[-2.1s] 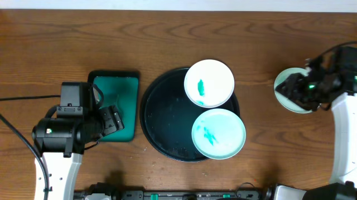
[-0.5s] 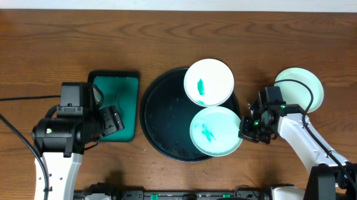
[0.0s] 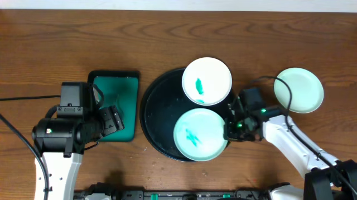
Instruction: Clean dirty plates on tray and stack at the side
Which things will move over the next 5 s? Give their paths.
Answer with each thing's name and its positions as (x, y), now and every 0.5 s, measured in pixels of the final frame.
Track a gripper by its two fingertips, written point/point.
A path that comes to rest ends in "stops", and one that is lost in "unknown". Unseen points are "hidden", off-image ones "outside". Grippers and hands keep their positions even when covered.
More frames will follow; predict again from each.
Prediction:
mint green plate: (200, 134) (192, 128) (189, 127) (187, 127) (187, 127) (186, 127) (186, 127) (186, 127) (186, 126) stops
green sponge: hidden hidden hidden (114, 118) (114, 118) (115, 107) (107, 62) (95, 57) (112, 76) (129, 96) (146, 112)
robot's left gripper: (96, 127)/(120, 119) (97, 124)/(119, 116) (102, 114)/(118, 108) (99, 110)/(113, 104) (112, 112)/(117, 110) (115, 102)/(116, 102) (105, 78)/(106, 78) (94, 75)/(96, 75) (108, 93)/(109, 93) (129, 111)/(130, 111) (146, 113)/(148, 113)
robot's right gripper: (224, 136)/(224, 136) (214, 131)/(214, 131) (209, 130)/(209, 130) (209, 130)/(209, 130) (209, 130)/(209, 130) (209, 130)/(209, 130) (209, 130)/(209, 130) (209, 130)/(209, 130) (209, 130)/(209, 130) (208, 130)/(208, 130) (205, 126)/(205, 126)

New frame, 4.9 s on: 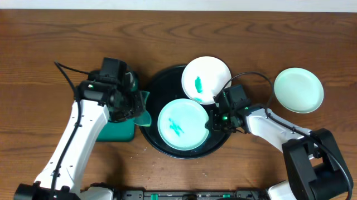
white plate: (206, 80) (206, 80) (206, 80) (206, 79) (206, 79) (209, 80) (211, 81) (212, 81) (211, 79) (213, 80) (214, 80)
green sponge: (142, 111) (157, 116) (167, 122) (184, 127) (195, 130) (183, 131) (169, 129) (179, 129) (199, 129) (194, 126) (179, 122)
robot's left gripper: (142, 111)/(143, 111) (156, 115)/(158, 115) (169, 124)/(171, 124) (183, 126)/(184, 126) (204, 130)/(205, 130) (180, 135)/(181, 135) (161, 132)/(162, 132) (183, 131)/(184, 131) (202, 130)/(203, 130) (199, 128)/(200, 127) (177, 125)/(178, 125)

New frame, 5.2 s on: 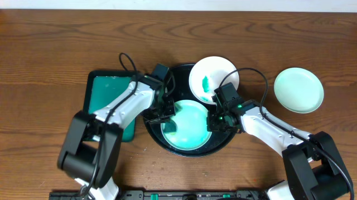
mint green plate: (186, 125) (186, 125) (186, 125) (186, 125) (186, 125) (188, 128) (188, 128) (186, 123) (201, 118) (212, 143) (189, 129)
green sponge: (170, 120) (157, 114) (118, 104) (120, 118) stops
robot's left gripper: (167, 121)/(168, 121) (156, 112)/(157, 112) (114, 102)/(115, 101) (108, 111)/(120, 104) (112, 104)/(132, 95) (117, 107)/(139, 101) (117, 109)/(139, 102) (116, 111)/(139, 105) stops
robot's right gripper: (210, 127)/(210, 127) (210, 127)/(210, 127) (210, 127)/(210, 127) (210, 127)/(210, 127) (210, 127)/(210, 127) (211, 129)/(211, 129) (212, 138)/(212, 138) (207, 132)/(207, 132) (227, 119)/(227, 119) (244, 150)/(244, 150) (211, 133)/(211, 133)

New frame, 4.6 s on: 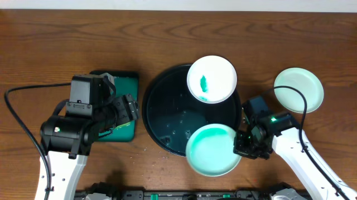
mint green plate: (214, 150) (182, 123) (190, 106) (206, 100) (206, 100) (209, 97) (209, 96) (207, 94) (206, 92) (204, 89) (260, 84)
robot's right gripper: (238, 154)/(238, 154) (207, 122)/(207, 122) (215, 106)/(215, 106) (232, 93)/(232, 93) (228, 87)/(228, 87) (217, 85)/(217, 85) (211, 86)/(211, 86) (208, 87)/(208, 87) (204, 97)/(204, 97) (232, 86)/(232, 86) (296, 84)/(296, 84)

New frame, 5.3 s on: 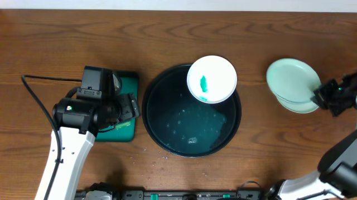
mint green plate: (293, 81) (297, 86) (299, 89) stops
white plate: (212, 79) (212, 79) (212, 79) (212, 79) (209, 80) (205, 80) (208, 95) (197, 113) stops
green sponge: (121, 118) (121, 118) (121, 118) (121, 118) (121, 118) (121, 118) (121, 118) (121, 118) (121, 118) (121, 118) (118, 100)
robot's left gripper: (117, 114)/(139, 107) (117, 114)/(139, 107) (117, 114)/(139, 107) (117, 114)/(139, 107) (117, 115)/(139, 107) (117, 115)/(139, 107) (116, 115)/(139, 108) (114, 111)/(131, 106) (111, 110)/(126, 105) (118, 114)/(122, 112) (117, 106)/(119, 105)
robot's right gripper: (314, 99)/(314, 99) (314, 101)/(317, 108) (287, 77)/(293, 84) (237, 72)/(249, 74) (222, 76)/(228, 76) (226, 77)/(226, 77) (231, 93)/(231, 93) (220, 113)/(220, 113) stops

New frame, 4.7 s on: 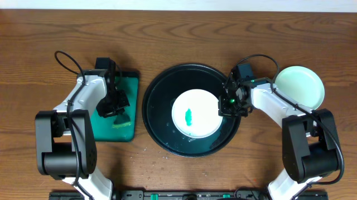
white plate: (197, 113) (197, 113) (197, 113) (197, 113) (197, 113) (197, 113) (195, 114) (190, 115) (187, 115) (188, 117) (184, 117)
green sponge: (121, 118) (116, 87) hidden hidden hidden (135, 107) (153, 110) (178, 115) (183, 119) (198, 119) (185, 118)
robot's left gripper: (120, 113)/(121, 112) (114, 94)/(115, 94) (108, 81)/(110, 81) (105, 80)/(106, 80) (122, 100)/(123, 100) (130, 105)/(131, 104) (157, 106)/(158, 106) (177, 116)/(178, 116) (181, 118)/(182, 118) (203, 119)/(204, 118) (175, 113)/(176, 112)
robot's right gripper: (220, 114)/(220, 114) (220, 114)/(220, 114) (220, 114)/(220, 114) (220, 114)/(220, 114) (219, 114)/(219, 114) (219, 115)/(219, 115) (219, 115)/(219, 115) (211, 115)/(211, 115) (209, 116)/(209, 116) (210, 117)/(210, 117) (208, 119)/(208, 119)

